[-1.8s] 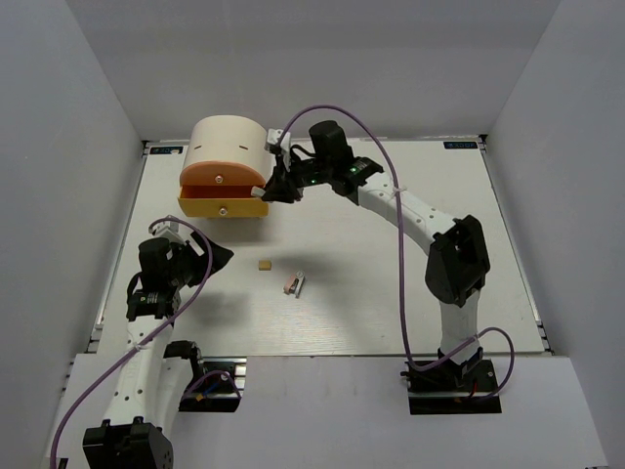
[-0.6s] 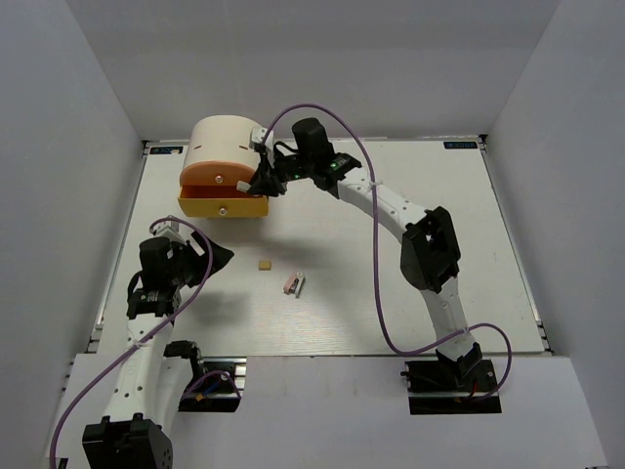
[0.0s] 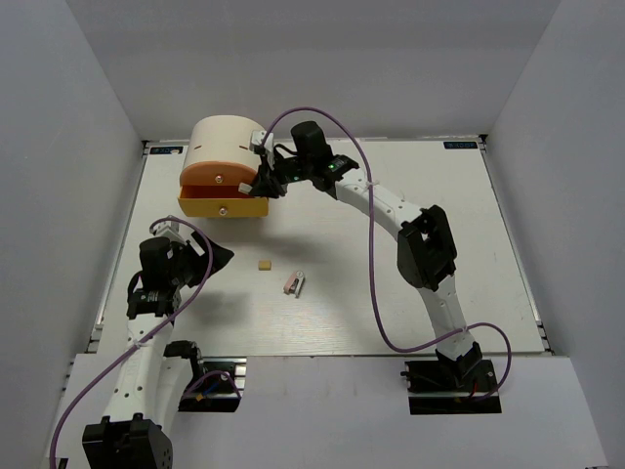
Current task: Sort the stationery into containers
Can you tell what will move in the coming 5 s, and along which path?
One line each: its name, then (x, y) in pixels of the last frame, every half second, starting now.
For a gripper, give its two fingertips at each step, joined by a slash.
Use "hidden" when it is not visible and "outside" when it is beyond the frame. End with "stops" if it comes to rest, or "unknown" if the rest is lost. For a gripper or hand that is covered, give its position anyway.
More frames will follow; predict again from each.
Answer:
robot's left gripper: (212, 265)/(231, 253) (212, 265)/(231, 253) (212, 265)/(231, 253) (212, 265)/(231, 253) (216, 263)/(235, 251) (235, 270)/(255, 261) (249, 264)/(274, 254) (257, 280)/(274, 260) (262, 271)/(272, 255) (260, 273)/(268, 260) (264, 268)/(267, 263)
robot's right gripper: (249, 192)/(250, 187) (250, 190)/(251, 185) (251, 189)/(252, 184) (250, 191)/(252, 182) (251, 189)/(251, 188) (299, 212)/(308, 197) (366, 231)/(366, 231) (377, 234)/(377, 234) (381, 235)/(381, 235) (384, 234)/(384, 234) (385, 231)/(385, 231)

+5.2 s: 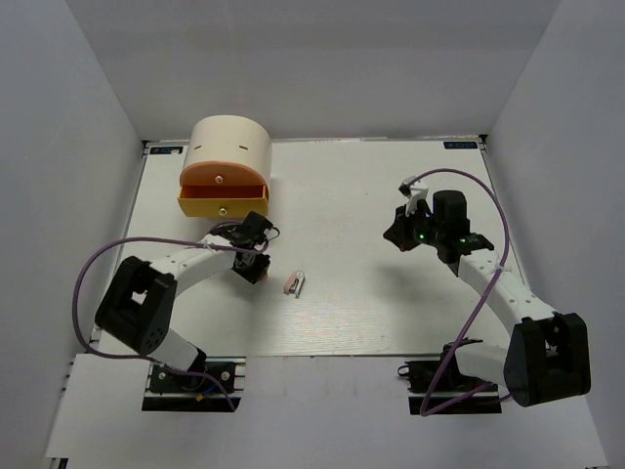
small yellow eraser: (262, 276) (261, 235) hidden (245, 261) (245, 261) hidden hidden (247, 259) (251, 260) (253, 260) hidden
robot's left gripper: (260, 277)/(263, 272) (257, 235)/(261, 229) (255, 205)/(258, 199) (251, 188)/(251, 188) (243, 250)/(252, 238) (242, 275)/(252, 267) (240, 267)/(253, 258) (242, 257)/(248, 252) (240, 262)/(248, 255) (238, 276)/(249, 267) (244, 266)/(257, 257)
robot's right gripper: (385, 234)/(385, 234) (381, 238)/(386, 235) (382, 240)/(386, 237) (382, 244)/(387, 241) stops

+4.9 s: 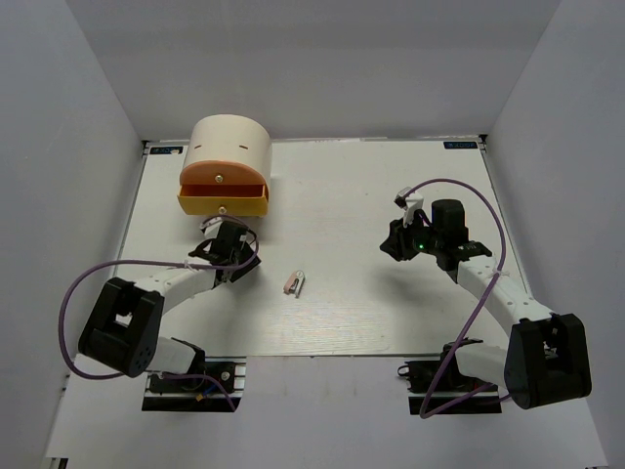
small yellow eraser: hidden hidden (256, 259) hidden (262, 272) hidden hidden hidden hidden hidden hidden
robot's left gripper: (244, 269)/(256, 261) (244, 261)/(258, 254) (245, 261)/(256, 256) (249, 258)/(255, 256) (259, 258)/(265, 256) (253, 207)/(257, 203) (242, 178)/(246, 172) (237, 180)/(240, 174) (241, 187)/(244, 181) stops

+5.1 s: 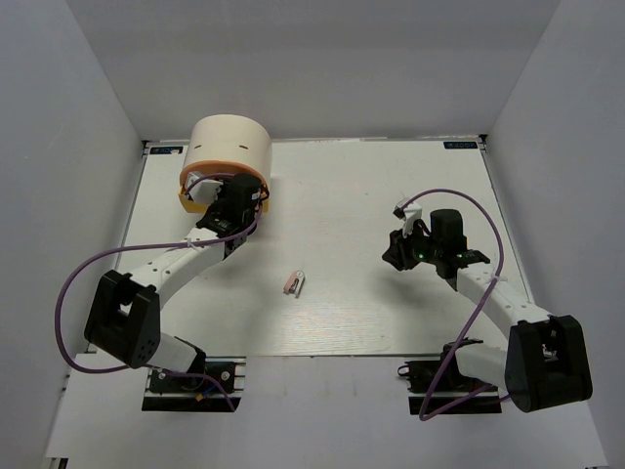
robot's left gripper: (242, 188)/(245, 181) (241, 189)/(245, 178) (250, 183)/(250, 183) (233, 250)/(243, 240) (233, 216)/(238, 208) (232, 210)/(236, 203) (232, 204)/(236, 196) (229, 222)/(235, 209) (228, 223)/(233, 212) (227, 222)/(230, 212) (228, 217)/(231, 208)

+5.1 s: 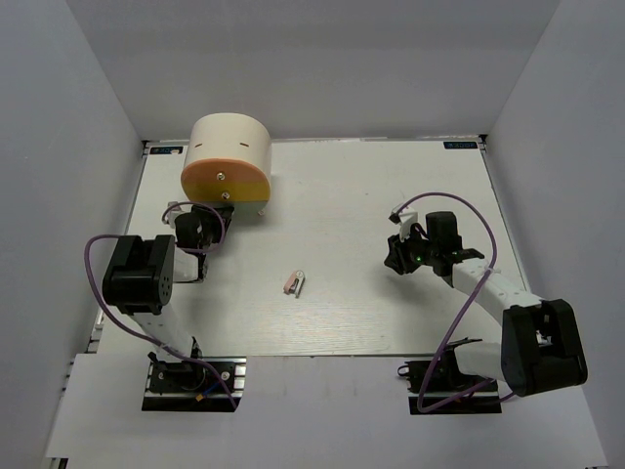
pink mini stapler: (294, 283) (294, 283) (294, 283) (294, 283) (294, 283) (294, 283) (294, 283) (298, 279) (265, 225) (244, 213) (245, 205)
robot's left gripper: (229, 217)/(231, 208) (231, 211)/(232, 206) (230, 225)/(231, 221) (229, 241)/(235, 224) (228, 249)/(241, 236) (283, 252)/(292, 252) (293, 273)/(315, 280) (298, 274)/(308, 278) (258, 213)/(269, 209) (233, 215)/(238, 205) (235, 206)/(237, 196)
robot's right gripper: (386, 262)/(392, 257) (386, 262)/(392, 257) (386, 262)/(392, 257) (371, 268)/(379, 253) (345, 272)/(347, 255) (354, 259)/(363, 247) (369, 258)/(380, 251) (373, 259)/(385, 252) (374, 260)/(386, 253) stops

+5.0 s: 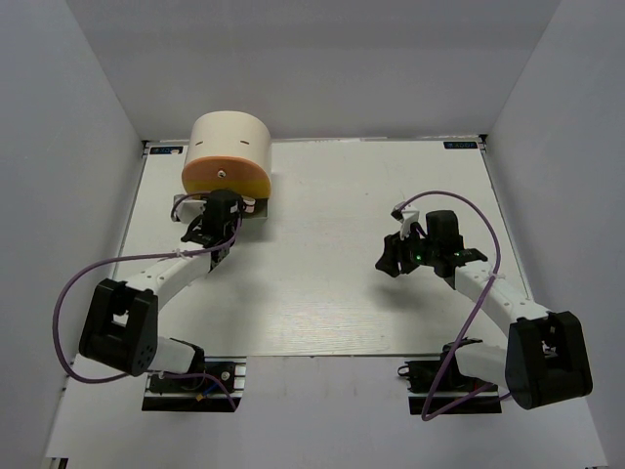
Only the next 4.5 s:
robot's left gripper: (236, 206)/(237, 196) (237, 206)/(239, 193) (241, 197)/(241, 195) (245, 222)/(252, 219) (231, 244)/(245, 239) (221, 234)/(236, 226) (220, 228)/(235, 218) (224, 227)/(237, 215) (228, 223)/(239, 210) (231, 219)/(241, 206)

